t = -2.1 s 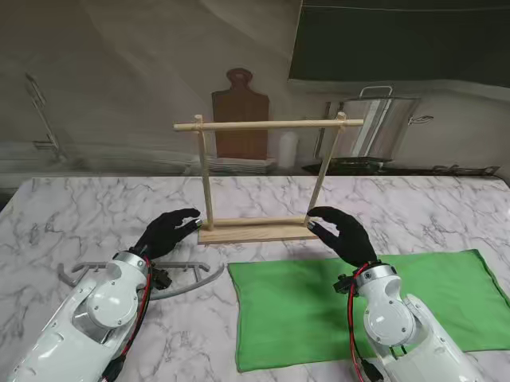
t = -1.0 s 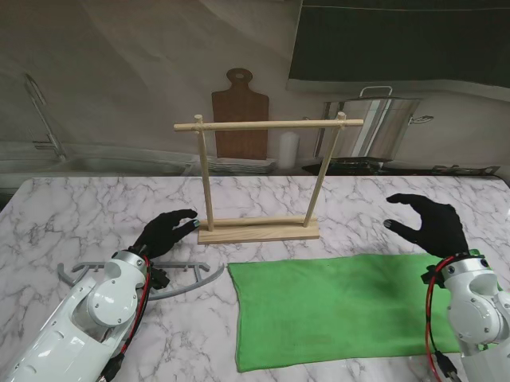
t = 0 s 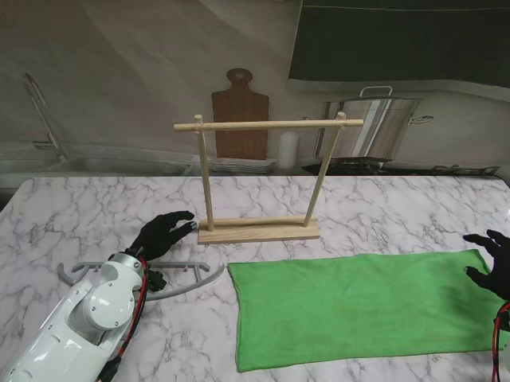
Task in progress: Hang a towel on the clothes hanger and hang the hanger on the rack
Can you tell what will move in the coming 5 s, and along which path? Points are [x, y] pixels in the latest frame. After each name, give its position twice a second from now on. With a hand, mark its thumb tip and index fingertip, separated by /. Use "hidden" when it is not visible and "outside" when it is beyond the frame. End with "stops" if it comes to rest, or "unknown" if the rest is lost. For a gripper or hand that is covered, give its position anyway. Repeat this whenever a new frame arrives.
green towel: [367, 306] [367, 306] [367, 306] [367, 306] [365, 305] [360, 305] [355, 306] [343, 307] [319, 309] [301, 310] [296, 313]
right hand: [465, 270]/[464, 237] [478, 290]/[473, 258] [481, 297]/[476, 262] [476, 301]/[470, 270] [471, 295]/[462, 277] [465, 286]/[458, 276] [453, 280]/[446, 272] [426, 266]/[419, 259] [367, 258]/[360, 253] [304, 265]/[297, 259] [262, 285]/[255, 280]

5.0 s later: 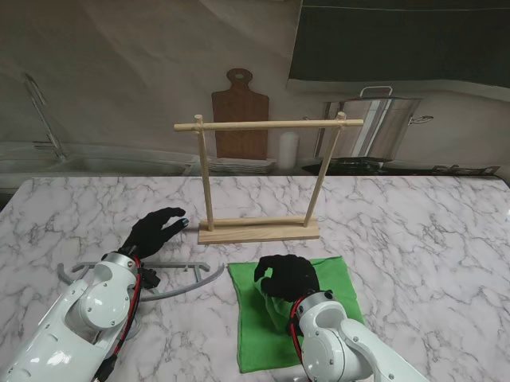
green towel: [296, 313] [296, 313] [296, 314] [296, 314] [296, 314] [296, 314] [296, 314] [296, 313] [295, 310] [296, 309] [307, 297]
right hand: [263, 284]/[256, 279] [243, 295]/[240, 284] [244, 310]/[236, 282] [262, 303]/[253, 268] [324, 306]/[311, 256] [336, 315]/[323, 266] [339, 322]/[326, 274] [339, 322]/[328, 282] [342, 304]/[333, 291] [336, 295]/[336, 282] [344, 273]/[346, 260]

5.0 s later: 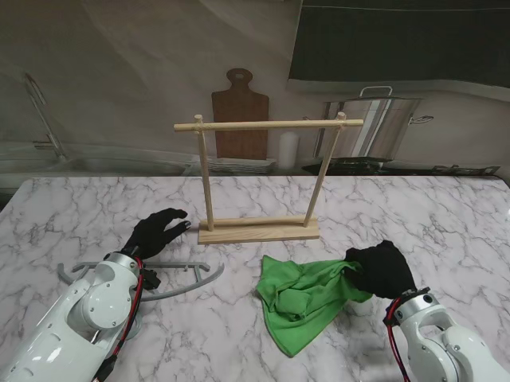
green towel: [308, 296] [350, 260] [368, 249] [360, 260] [356, 265] [353, 268] [349, 270] stops
grey plastic clothes hanger: [139, 286] [139, 286] [139, 286] [139, 286] [139, 286] [139, 286] [139, 286] [139, 286] [141, 284] [145, 273] [148, 268]
left hand: [190, 224]/[186, 214] [191, 231]/[188, 220] [171, 235]/[171, 216] [152, 255]/[153, 221] [137, 274]/[141, 237] [122, 292]/[129, 252] [112, 307]/[119, 260] [112, 310]/[124, 262] [113, 310]/[127, 263] [112, 279]/[131, 262] [118, 274]/[128, 260]
right hand: [344, 271]/[347, 259] [375, 228]/[377, 214] [392, 214]/[396, 201] [389, 223]/[393, 211] [386, 227]/[390, 215] [382, 230]/[386, 218] [375, 232]/[380, 221] stops

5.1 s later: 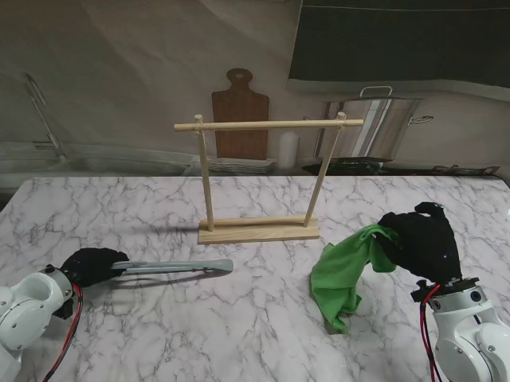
green towel: [347, 272] [349, 272] [355, 272] [356, 277] [349, 289] [328, 281] [309, 262] [319, 237] [333, 232] [338, 226] [330, 226]
grey plastic clothes hanger: [149, 267] [158, 261] [171, 258] [199, 255] [245, 242] [272, 235] [283, 241] [289, 252] [294, 260] [297, 263] [300, 264]
left hand: [120, 273]/[127, 259] [140, 266]/[138, 253] [157, 266]/[151, 255] [186, 263]/[179, 256] [233, 249]/[226, 247] [260, 241]/[252, 243] [275, 246]/[265, 252] [280, 257]/[269, 265] [282, 265]/[271, 277] [283, 267]/[271, 284] [287, 269]/[275, 289]
right hand: [374, 235]/[379, 224] [379, 235]/[383, 224] [383, 237]/[388, 226] [380, 245]/[386, 232] [366, 260]/[371, 246] [345, 246]/[350, 231] [331, 217]/[336, 202] [341, 188]/[346, 175] [355, 182]/[361, 169] [355, 176]/[361, 163] [345, 175]/[351, 162]

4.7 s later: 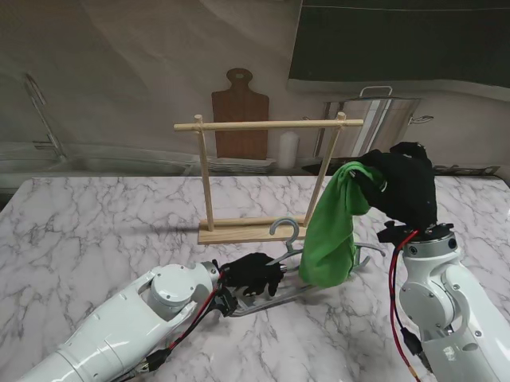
green towel: [336, 224] [324, 227] [324, 237] [331, 233] [328, 232] [328, 239] [323, 245] [323, 246] [323, 250] [323, 256] [326, 261]
grey plastic clothes hanger: [300, 263] [300, 264] [297, 268] [298, 277] [295, 275] [292, 276] [289, 273] [284, 269] [278, 263] stops
left hand: [285, 268]/[273, 286] [288, 269]/[276, 291] [284, 273]/[272, 299] [283, 279]/[269, 307] [281, 276]/[269, 306] [278, 276]/[266, 307] [275, 273]/[263, 304] [271, 269]/[259, 299] [267, 263]/[255, 294] stops
right hand: [351, 173]/[356, 160] [340, 177]/[347, 163] [349, 184]/[355, 169] [352, 179]/[358, 164] [347, 180]/[351, 165] [358, 192]/[362, 179] [352, 209]/[355, 194] [355, 216]/[358, 201] [354, 233]/[357, 217] [352, 240]/[355, 226] [357, 245]/[360, 233]

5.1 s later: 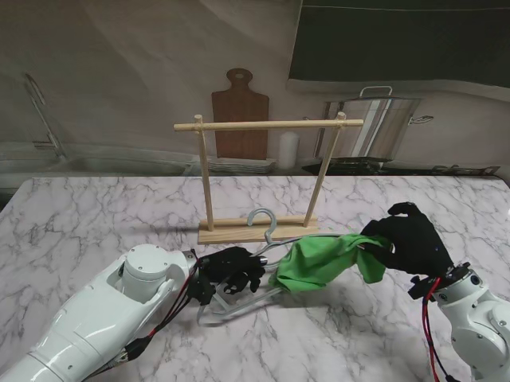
green towel: [327, 262] [321, 265] [316, 267] [316, 261] [315, 258] [309, 255] [302, 256] [302, 257] [299, 259] [298, 258] [295, 258]
grey plastic clothes hanger: [277, 260] [276, 257] [284, 259] [288, 255] [291, 251] [285, 244] [285, 237] [284, 235] [282, 225] [282, 219] [283, 218]
left hand: [266, 260]/[253, 290] [265, 258]/[253, 288] [275, 259]/[261, 290] [278, 256]/[265, 287] [280, 252]/[268, 284] [275, 246]/[262, 277] [277, 240]/[262, 270] [275, 236]/[259, 265] [274, 227]/[257, 256] [273, 220]/[256, 250] [273, 219]/[255, 248]
right hand: [359, 246]/[361, 234] [345, 253]/[348, 240] [324, 240]/[328, 228] [318, 228]/[321, 215] [316, 222]/[320, 209] [316, 228]/[320, 216] [306, 235]/[309, 222] [312, 239]/[316, 226] [312, 254]/[316, 241] [312, 272]/[316, 259] [303, 288]/[305, 275]

